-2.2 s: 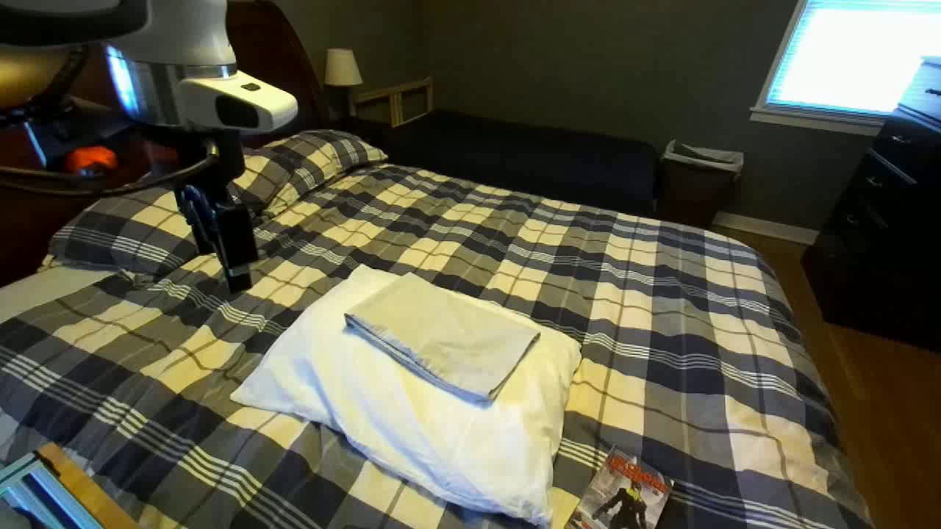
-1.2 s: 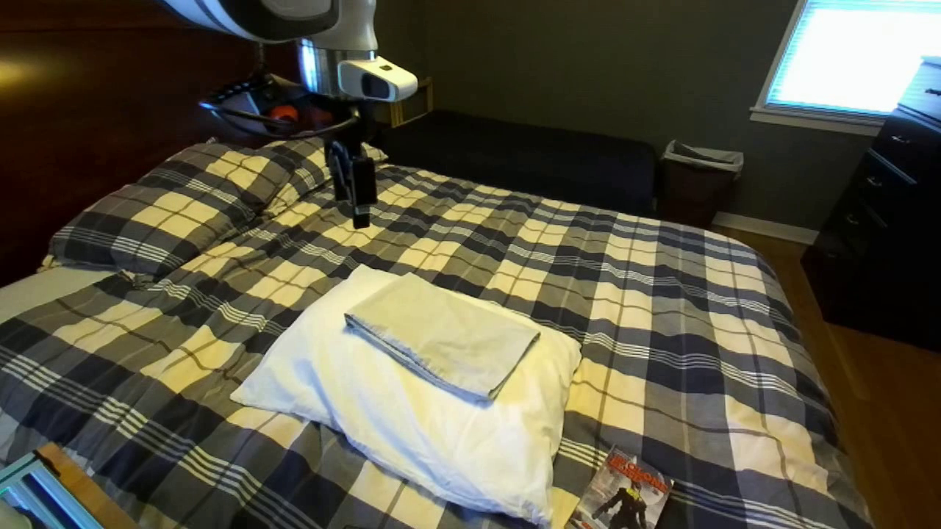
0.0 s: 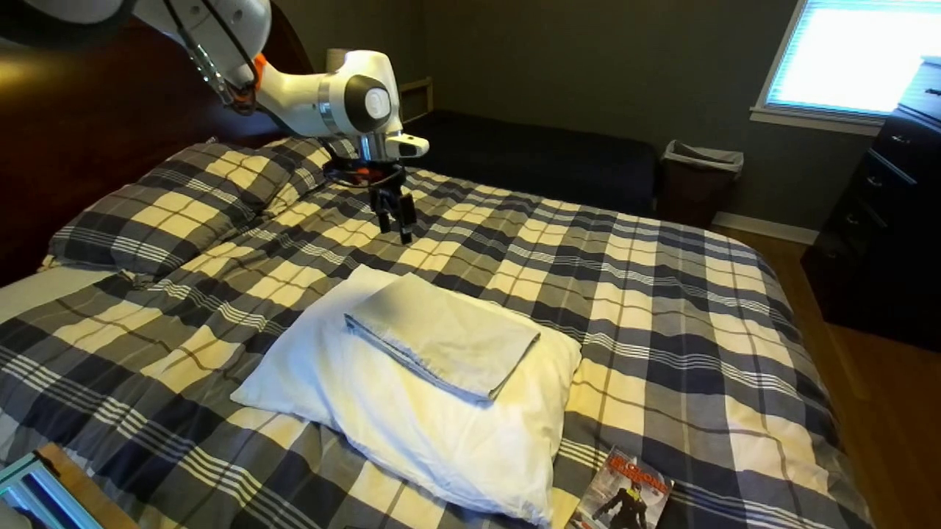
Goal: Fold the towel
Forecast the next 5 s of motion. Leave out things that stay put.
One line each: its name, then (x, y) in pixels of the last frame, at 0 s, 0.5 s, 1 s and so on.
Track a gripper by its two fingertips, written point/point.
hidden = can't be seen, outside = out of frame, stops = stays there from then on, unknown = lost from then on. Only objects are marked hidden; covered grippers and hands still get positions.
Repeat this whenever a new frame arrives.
gripper: (409, 242)/(389, 233) (412, 245)/(392, 236) (419, 253)/(400, 246) (425, 262)/(406, 257) (428, 268)/(409, 264) (426, 275)/(407, 273) (421, 281)/(412, 280) (421, 278)/(420, 278) (433, 284)/(433, 284) (436, 290)/(436, 289) (438, 296)/(438, 296)

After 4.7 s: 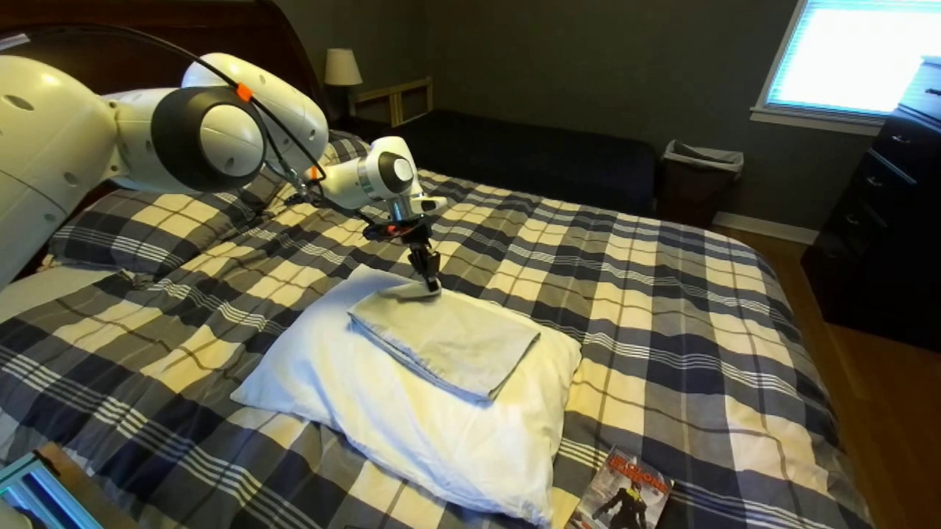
grey towel: (445, 335) (447, 337) (452, 340) (451, 341) (449, 343) (451, 345) (451, 346) (451, 349) stops
gripper: (436, 289)/(436, 289) (441, 303)/(440, 303) (458, 309)/(457, 309) (453, 315)/(453, 315) (455, 329)/(455, 329) (464, 344)/(464, 344) (474, 352)/(473, 351) (480, 363)/(479, 362) (482, 369)/(482, 368) (487, 374)/(481, 366) (490, 364)/(479, 349)

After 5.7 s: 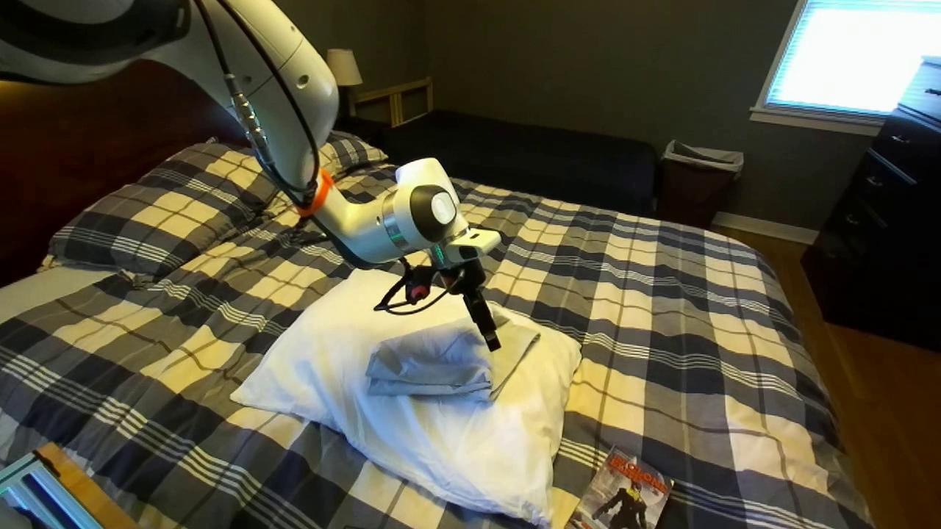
gripper: (497, 347)/(486, 330) (532, 320)/(519, 301) (554, 321)/(537, 300) (550, 319)/(530, 299) (547, 327)/(527, 309) (550, 336)/(530, 319) (549, 342)/(530, 323) (545, 343)/(532, 329) (542, 336)/(540, 333) (542, 319)/(542, 319) (531, 308)/(530, 308)

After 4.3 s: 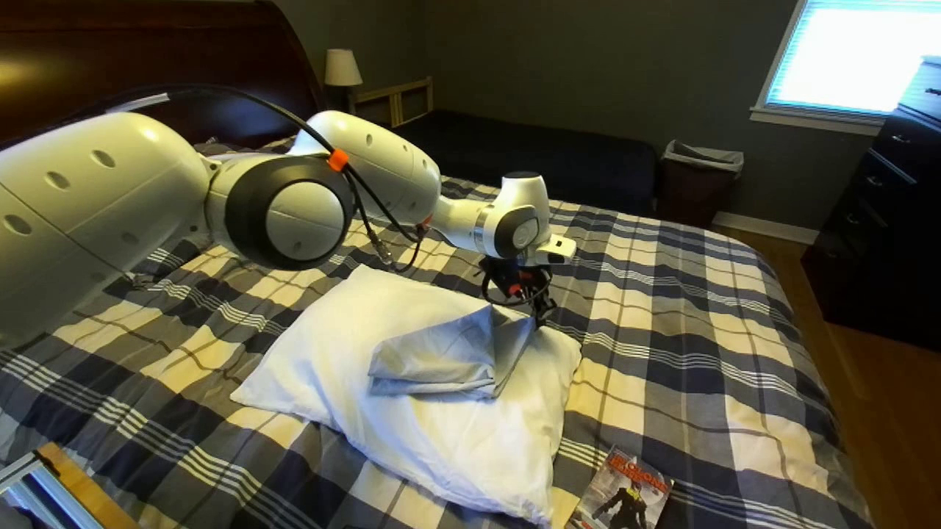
grey towel: (453, 353) (454, 351) (452, 352) (448, 353) (444, 354) (441, 354) (438, 354) (434, 356) (427, 360) stops
gripper: (542, 325)/(542, 325) (536, 310)/(536, 309) (520, 308)/(519, 308) (498, 310)/(498, 310) (476, 310)/(475, 309) (459, 306)/(458, 306) (453, 305)/(452, 304) (417, 320)/(416, 320) (398, 340)/(397, 339) (382, 343)/(381, 343) (377, 352)/(374, 351)

